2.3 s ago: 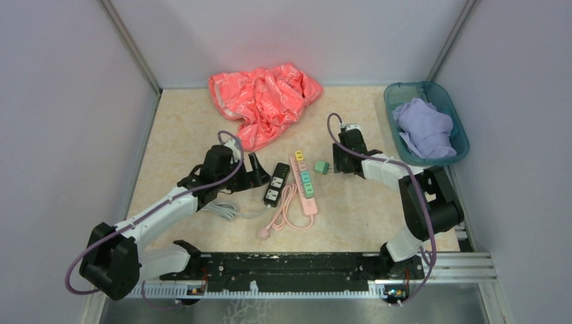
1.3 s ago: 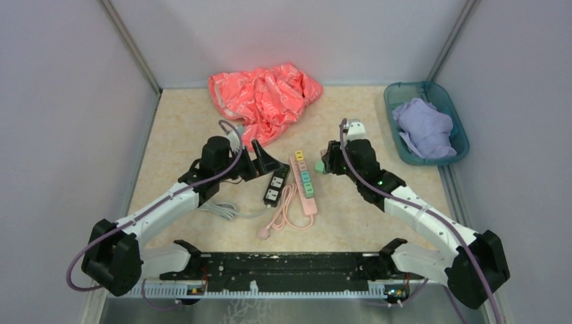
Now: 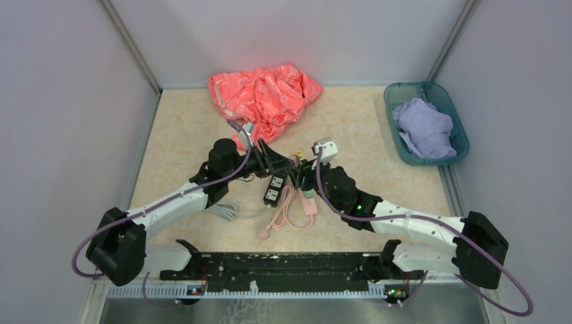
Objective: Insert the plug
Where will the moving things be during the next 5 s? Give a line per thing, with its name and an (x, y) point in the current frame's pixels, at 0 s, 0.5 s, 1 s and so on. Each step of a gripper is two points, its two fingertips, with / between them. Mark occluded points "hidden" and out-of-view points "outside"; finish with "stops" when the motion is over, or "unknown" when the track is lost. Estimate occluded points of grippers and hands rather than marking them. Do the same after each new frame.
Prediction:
pink plug adapter: (293, 162) (285, 166) (272, 171) (260, 176) (262, 176) (263, 175) (265, 177) (267, 178) (268, 179) (270, 175) (272, 172)
robot's left gripper: (288, 166)/(294, 162) (284, 168)/(287, 166) (264, 170)/(269, 169) (256, 176)/(261, 176) (260, 176)/(265, 177) (263, 172)/(267, 173) (266, 176)/(270, 177) (268, 177)/(272, 178) (267, 176)/(272, 178) (264, 174)/(275, 176) (268, 170)/(275, 171)
robot's right gripper: (288, 167)/(299, 163) (283, 171)/(297, 166) (276, 183)/(290, 176) (274, 186)/(285, 183) (275, 182)/(288, 178) (273, 190)/(285, 174) (268, 187)/(276, 166) (268, 185)/(274, 168) (269, 183)/(273, 171) stops

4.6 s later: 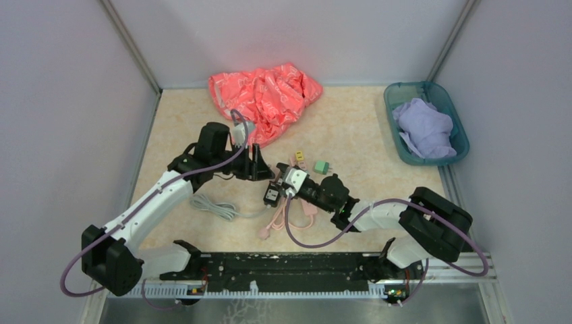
robot's left gripper: (264, 173)/(275, 175) (268, 170)/(275, 171) (270, 173)/(275, 174) (267, 172)/(272, 173) (258, 170)/(264, 170) (259, 172)/(265, 172) (263, 173)/(269, 173) (262, 173)/(268, 173) (262, 175)/(268, 175) stops
robot's right gripper: (270, 178)/(276, 168) (270, 179)/(276, 169) (269, 180)/(275, 170) (269, 182)/(277, 172) (273, 177)/(282, 172) (279, 180)/(284, 179) (280, 182)/(284, 181) (278, 181)/(280, 181) stops

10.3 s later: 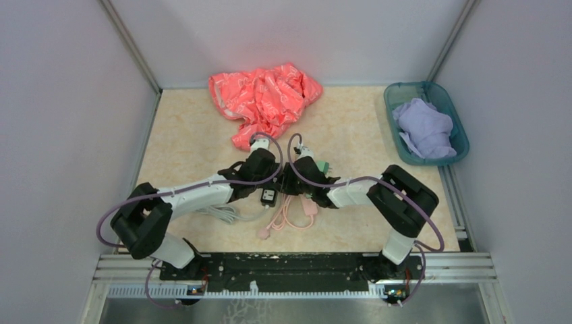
green plug adapter: (322, 167) hidden hidden (322, 167) (322, 167) (322, 167) (322, 167) (318, 160) (308, 158) (294, 166) (279, 175)
robot's left gripper: (266, 179)/(273, 179) (250, 178)/(270, 178) (225, 165)/(250, 164) (213, 164)/(239, 166) (211, 164)/(237, 166) (208, 164)/(234, 166) (207, 163)/(233, 165) (214, 164)/(238, 167) (231, 172)/(251, 174) (249, 177)/(264, 177) (257, 180)/(268, 179)
robot's right gripper: (273, 185)/(277, 186) (271, 175)/(281, 174) (299, 167)/(319, 158) (323, 161)/(342, 148) (325, 173)/(336, 155) (321, 175)/(327, 158) (322, 173)/(326, 164) (323, 161)/(326, 152) (305, 165)/(309, 154) (280, 185)/(282, 174) (268, 189)/(271, 177)

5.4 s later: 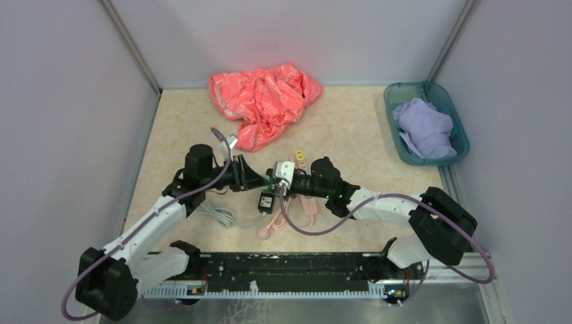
green plug adapter: (268, 182) (264, 184) (258, 186) (253, 189) (257, 194) (260, 198) (259, 199) hidden hidden hidden hidden
robot's left gripper: (263, 182)/(268, 181) (263, 184)/(267, 183) (253, 183)/(258, 183) (250, 188)/(256, 188) (254, 192)/(261, 193) (255, 194)/(262, 195) (256, 197)/(263, 198) stops
robot's right gripper: (264, 188)/(266, 176) (263, 190)/(266, 178) (263, 186)/(270, 176) (272, 186)/(279, 185) (271, 187)/(276, 188) (272, 195)/(276, 195) stops

